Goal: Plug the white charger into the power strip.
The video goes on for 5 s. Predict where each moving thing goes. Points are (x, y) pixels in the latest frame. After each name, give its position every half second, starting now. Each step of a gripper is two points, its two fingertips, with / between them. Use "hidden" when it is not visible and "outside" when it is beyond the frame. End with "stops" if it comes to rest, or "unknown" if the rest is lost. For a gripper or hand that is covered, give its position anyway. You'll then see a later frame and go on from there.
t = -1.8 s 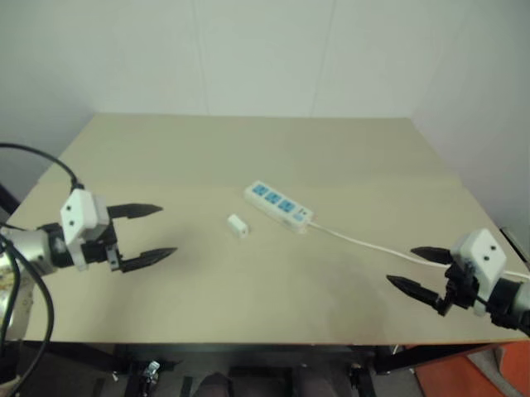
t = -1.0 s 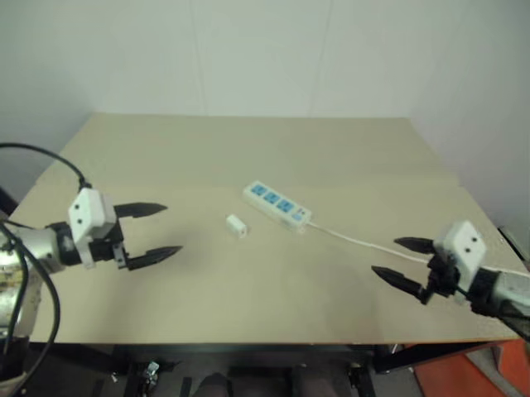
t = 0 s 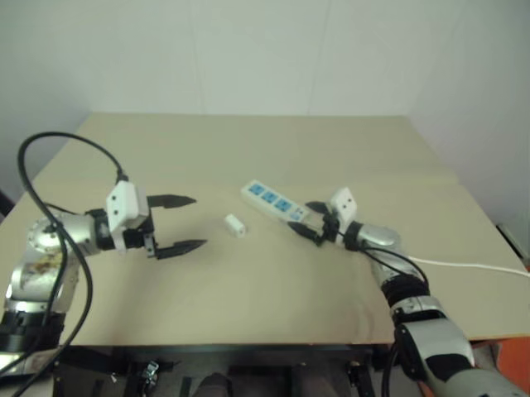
white power strip with blue sockets: (275, 205) (271, 204) (270, 204) (270, 204) (299, 221) (344, 256) (304, 265) (263, 273) (261, 269) (258, 266) (257, 264)
left gripper: (197, 201)/(208, 241) (200, 203)/(210, 243) (201, 203)/(212, 243) (203, 203)/(214, 242) (205, 201)/(215, 241) (208, 196)/(215, 237) (231, 186)/(220, 220) (253, 176)/(224, 204) (255, 199)/(218, 221) (259, 218)/(216, 235) (261, 229)/(217, 243)
right gripper: (305, 204)/(287, 222) (298, 206)/(280, 222) (295, 207)/(278, 223) (295, 208)/(277, 223) (329, 224)/(310, 243) (382, 258)/(362, 283) (337, 257)/(326, 287) (293, 256)/(291, 290) (292, 253)/(287, 286) (291, 251)/(284, 285) (290, 251)/(282, 284)

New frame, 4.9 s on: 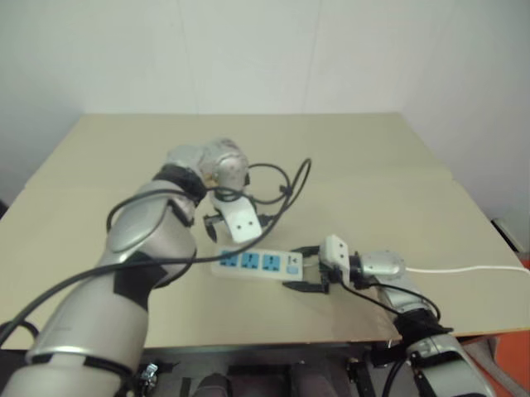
white power strip with blue sockets: (257, 264) (257, 264) (257, 264) (258, 264) (256, 264) (253, 264) (249, 265) (246, 266) stops
white charger: hidden hidden hidden hidden hidden (270, 182) (251, 220) (254, 249) (258, 256) (258, 260) (258, 265)
left gripper: (262, 229)/(216, 243) (256, 230)/(222, 242) (251, 230)/(228, 241) (253, 229)/(240, 238) (276, 198)/(268, 209) (283, 166)/(280, 179) (262, 203)/(260, 214) (266, 235)/(264, 246) (268, 242)/(267, 253) (269, 246)/(267, 258) (269, 252)/(268, 265)
right gripper: (290, 251)/(282, 284) (290, 251)/(282, 284) (290, 251)/(281, 284) (290, 251)/(281, 284) (289, 251)/(281, 284) (285, 251)/(278, 284) (280, 252)/(275, 284) (278, 253)/(272, 285) (277, 254)/(270, 287) stops

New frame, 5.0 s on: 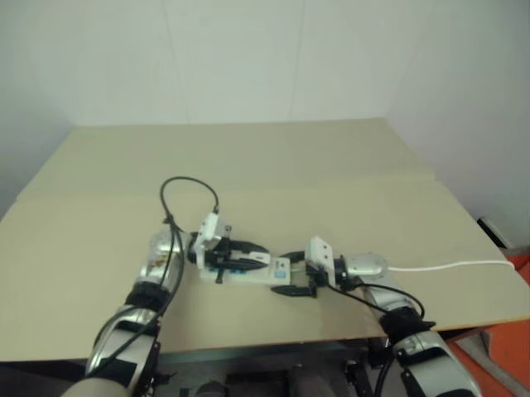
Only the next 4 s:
white power strip with blue sockets: (245, 270) (245, 271) (245, 271) (248, 271) (252, 270) (254, 270) stops
white charger: (258, 265) (258, 266) (258, 266) (262, 266) (266, 266) (268, 266) stops
left gripper: (269, 252)/(268, 265) (268, 252)/(265, 277) (267, 251)/(263, 289) (242, 247)/(243, 283) (211, 239)/(217, 278) (170, 248)/(184, 288) (140, 252)/(159, 294) (142, 242)/(157, 283) (147, 241)/(160, 281)
right gripper: (278, 257)/(271, 289) (278, 258)/(270, 290) (277, 259)/(270, 290) (282, 257)/(277, 290) (288, 256)/(285, 289) (330, 238)/(329, 273) (377, 227)/(374, 263) (382, 237)/(378, 276) (385, 242)/(380, 282)

